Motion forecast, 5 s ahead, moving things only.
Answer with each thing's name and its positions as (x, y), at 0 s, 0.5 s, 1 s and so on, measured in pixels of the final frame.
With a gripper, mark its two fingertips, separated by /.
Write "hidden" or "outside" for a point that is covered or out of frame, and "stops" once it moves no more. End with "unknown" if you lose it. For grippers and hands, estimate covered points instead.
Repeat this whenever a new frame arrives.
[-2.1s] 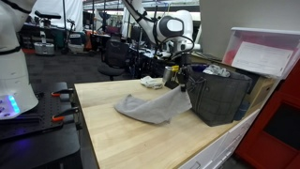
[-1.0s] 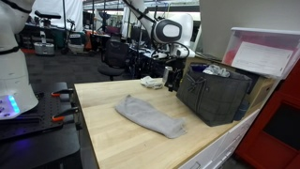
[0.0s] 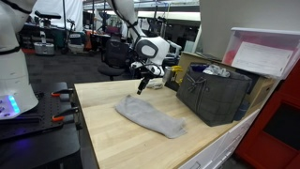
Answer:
grey towel: (149, 117) (149, 117) (150, 116) (151, 116) (152, 115) (151, 109) (149, 102) stops
gripper: (139, 94)/(143, 89) (140, 99)/(143, 94) (146, 106)/(150, 101) (149, 106)/(150, 105) (154, 99)/(154, 99) (152, 80)/(152, 80) (147, 73)/(146, 71) (153, 79)/(153, 73) (146, 94)/(150, 87) (134, 104)/(140, 96) (129, 109)/(135, 101)

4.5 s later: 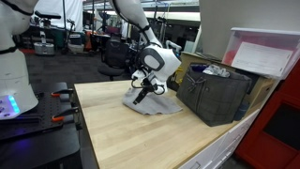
grey towel: (149, 102) (149, 102) (149, 102) (148, 103) (145, 106) (141, 111) (139, 115) stops
gripper: (135, 104)/(140, 96) (129, 109)/(135, 101) (131, 110)/(136, 105) (134, 108)/(134, 108) (136, 109)/(136, 109) (134, 105)/(135, 103) (139, 90)/(139, 87) (133, 88)/(132, 83) (124, 98)/(122, 92) (119, 106)/(117, 99) (117, 107)/(118, 102)

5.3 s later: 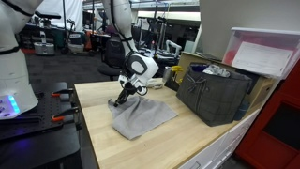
grey towel: (139, 115) (136, 114) (133, 113) (133, 113) (133, 113) (133, 113) (133, 113) (133, 113) (132, 113) stops
gripper: (115, 106)/(116, 104) (107, 99)/(107, 98) (104, 89)/(103, 86) (116, 86)/(113, 80) (136, 84)/(133, 79) (147, 93)/(145, 89) (148, 101)/(147, 98) (149, 105)/(149, 105) (147, 106)/(147, 106) (145, 90)/(144, 90) (141, 80)/(142, 75)

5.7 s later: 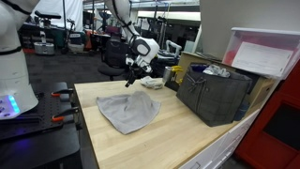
grey towel: (129, 110) (129, 110) (129, 110) (129, 110) (129, 111) (129, 111) (129, 109) (130, 101) (132, 96) stops
gripper: (127, 86)/(126, 80) (133, 98)/(132, 92) (138, 93)/(137, 88) (141, 93)/(139, 88) (149, 99)/(146, 96) (148, 98)/(147, 97) (146, 92)/(146, 92) (142, 71)/(142, 70) (146, 64)/(146, 64) (154, 66)/(156, 64) (161, 82)/(165, 77)

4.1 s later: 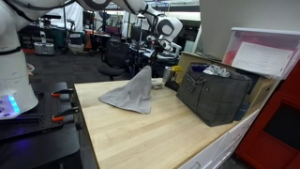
grey towel: (132, 95) (131, 96) (131, 97) (130, 98) (130, 98) (131, 98) (131, 100) (134, 101) (141, 109) (143, 112) (143, 112)
gripper: (148, 64)/(148, 63) (157, 69)/(160, 66) (159, 88)/(163, 83) (142, 106)/(146, 98) (132, 111)/(137, 103) (132, 112)/(134, 108) (135, 111)/(135, 110) (146, 105)/(146, 105) (164, 97)/(162, 97) (167, 86)/(161, 87) (146, 80)/(140, 77)

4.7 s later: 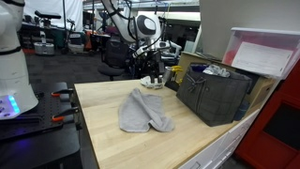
grey towel: (143, 112) (143, 112) (143, 112) (143, 112) (143, 112) (143, 112) (139, 110) (133, 106) stops
gripper: (160, 83)/(153, 83) (140, 81)/(135, 78) (132, 92)/(128, 87) (131, 100)/(128, 94) (130, 100)/(128, 96) (127, 98)/(127, 97) (123, 89)/(123, 88) (118, 80)/(117, 78) (131, 86)/(128, 80) (131, 107)/(132, 98) (119, 118)/(123, 108)

